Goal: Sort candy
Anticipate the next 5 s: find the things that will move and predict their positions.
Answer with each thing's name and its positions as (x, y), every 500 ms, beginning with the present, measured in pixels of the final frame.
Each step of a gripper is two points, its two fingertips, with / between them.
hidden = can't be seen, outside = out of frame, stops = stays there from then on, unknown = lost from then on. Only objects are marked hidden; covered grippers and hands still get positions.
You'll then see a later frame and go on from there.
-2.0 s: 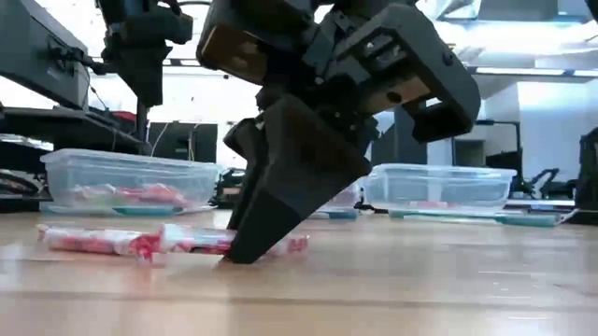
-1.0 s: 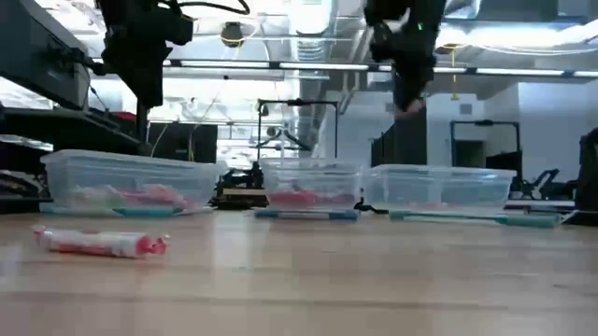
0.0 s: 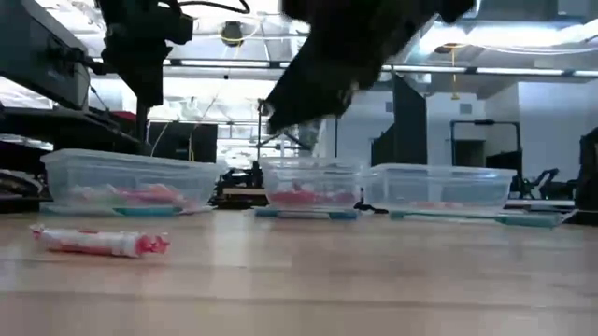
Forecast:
red and white candy roll: (100, 243) (100, 242) (100, 240) (193, 159) (343, 119) (421, 161) (447, 206) stops
robot's left gripper: (154, 100)/(162, 98) (154, 101)/(162, 98) (154, 101)/(162, 98) (154, 101)/(162, 98) (157, 100)/(165, 97) (158, 100)/(166, 96) (123, 102)/(126, 97) outside outside outside outside
robot's right gripper: (268, 112)/(269, 129) (68, 151)/(113, 168) (101, 272)/(117, 267) (177, 152)/(178, 152) (361, 117)/(362, 116) (409, 144)/(414, 143) (399, 88)/(402, 97) (402, 22)/(393, 44) (402, 1)/(391, 29) outside/(390, 27) outside/(395, 25)

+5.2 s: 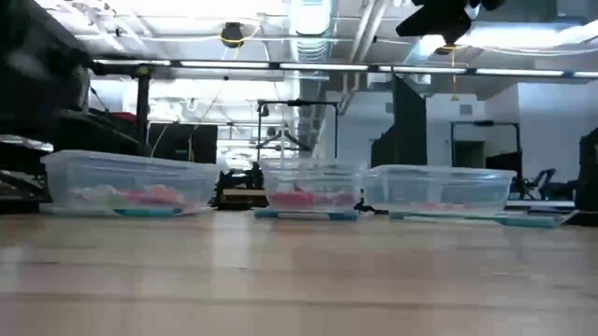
red and white candy roll: (428, 205) (428, 205) (428, 205) (428, 205) (428, 205) (428, 205) (428, 205) (433, 201) (445, 189) (458, 178) (467, 196)
red and white candy roll: (447, 206) (447, 206) (447, 206) (447, 206) (447, 206) (447, 206) (447, 206) (452, 202) (466, 191) (480, 181) (500, 197)
red and white candy roll: hidden (188, 106) (330, 17) hidden (363, 1) (396, 71) (426, 165) (442, 202) (455, 190) (467, 178) (482, 194)
clear plastic container: (439, 189) (439, 189) (439, 189) (439, 189) (439, 189) (439, 189) (439, 189) (442, 182) (449, 163) (457, 144) (460, 145)
robot's left gripper: outside (230, 101)/(229, 100) outside outside outside (263, 70)/(265, 69) (258, 67)/(260, 66) (261, 70)/(262, 70) (263, 74)/(263, 74) (259, 75)/(260, 76) (258, 76)/(259, 76)
robot's right gripper: (413, 2)/(399, 30) (423, 15)/(411, 38) outside outside outside (390, 76)/(390, 76) (401, 140)/(409, 143) (439, 144)/(437, 146) (447, 197)/(442, 187) (447, 168)/(447, 168) (475, 112)/(475, 112)

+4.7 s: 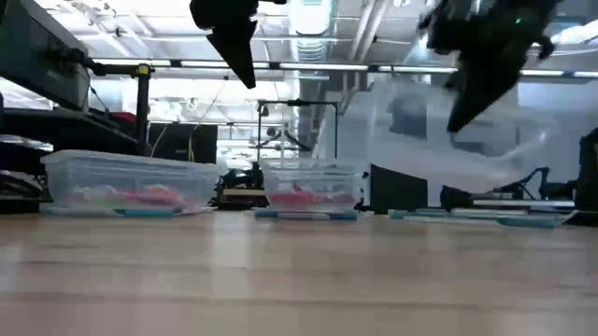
red and white candy roll: (462, 174) (469, 210) (463, 224) (458, 224) (458, 224) (458, 224) (455, 224) (438, 224) (425, 224) stops
red and white candy roll: (486, 176) (509, 211) (513, 227) (509, 228) (509, 228) (509, 228) (506, 228) (490, 228) (477, 228) stops
red and white candy roll: (472, 174) (489, 208) (490, 223) (486, 224) (486, 224) (486, 224) (483, 224) (466, 224) (452, 224) stops
clear plastic container: (460, 136) (460, 151) (461, 178) (462, 191) (462, 191) (462, 191) (460, 191) (447, 190) (437, 189) stops
clear lid with teal rim: (475, 217) (475, 217) (475, 217) (475, 217) (469, 217) (460, 217) (452, 217) (448, 217) stops
robot's left gripper: (258, 76)/(259, 76) (258, 76)/(259, 76) (246, 80)/(245, 81) (215, 84)/(212, 86) (178, 85)/(176, 86) (169, 86)/(167, 86) (171, 86)/(169, 85) (176, 82)/(174, 81) (173, 82)/(172, 82) stops
robot's right gripper: (450, 132)/(450, 132) (480, 134)/(478, 135) (520, 98)/(501, 97) (564, 179)/(539, 172) (505, 196)/(495, 191) (464, 229)/(464, 227) (512, 185)/(505, 186) (564, 223)/(548, 220) (505, 205)/(498, 206) (551, 227)/(527, 221) (574, 217)/(544, 209)

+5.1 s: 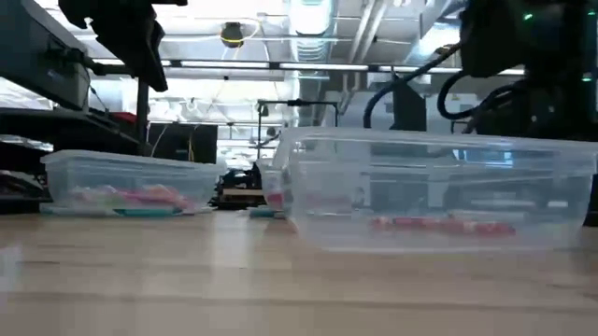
red and white candy roll: (477, 228) (477, 223) (454, 230) (449, 227) stops
red and white candy roll: (452, 224) (458, 218) (441, 225) (436, 224) stops
clear plastic container: (437, 189) (437, 166) (422, 157) (401, 180) (388, 193) stops
clear lid with teal rim: (444, 217) (447, 217) (453, 217) (482, 195) (497, 168) (492, 145) (490, 144) (488, 142) (489, 119) (463, 47) hidden
robot's left gripper: (171, 79)/(168, 79) (170, 79)/(168, 79) (170, 79)/(168, 79) (170, 79)/(168, 79) (194, 66)/(193, 64) (316, 65)/(317, 66) (378, 83)/(380, 88) (396, 108)/(397, 118) (415, 114)/(415, 115) (396, 2)/(396, 2) outside
robot's right gripper: (575, 219)/(544, 210) (552, 236)/(531, 219) (524, 224)/(522, 222) (526, 196)/(526, 196) (497, 111)/(496, 111) (491, 73)/(491, 73) (490, 71)/(490, 71) (488, 69)/(488, 69) (486, 54)/(486, 54) outside outside

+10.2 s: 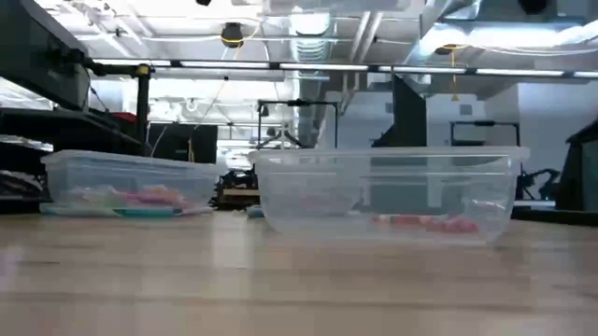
red and white candy roll: (416, 222) (416, 222) (416, 222) (416, 222) (426, 222) (426, 222) (424, 221) (422, 221) (422, 221) (412, 218) (399, 217)
red and white candy roll: (447, 225) (447, 225) (447, 225) (447, 225) (457, 225) (456, 224) (452, 224) (448, 224) (447, 224) (437, 221) (424, 219)
red and white candy roll: (434, 223) (434, 223) (434, 223) (434, 223) (444, 223) (443, 223) (440, 222) (437, 222) (436, 222) (426, 219) (412, 218)
clear lid with teal rim: (346, 0) (370, 46) (392, 105) (385, 114) (394, 118) (394, 122) (390, 127) (381, 131) (390, 130) (392, 132) (387, 143)
robot's left gripper: outside (259, 33)/(259, 33) (258, 81)/(258, 81) (271, 91)/(271, 90) (278, 100)/(278, 99) (286, 103)/(286, 102) (286, 105)/(286, 103) (282, 114)/(282, 113) (296, 102)/(297, 101) (302, 102)/(303, 100) (301, 109)/(302, 108)
robot's right gripper: outside (506, 27)/(506, 27) (521, 87)/(522, 89) (512, 100)/(513, 103) (529, 114)/(531, 116) (515, 86)/(517, 89) (510, 114)/(515, 122) (533, 89)/(542, 109) (469, 3)/(469, 21) (441, 31)/(440, 46) (362, 129)/(366, 132)

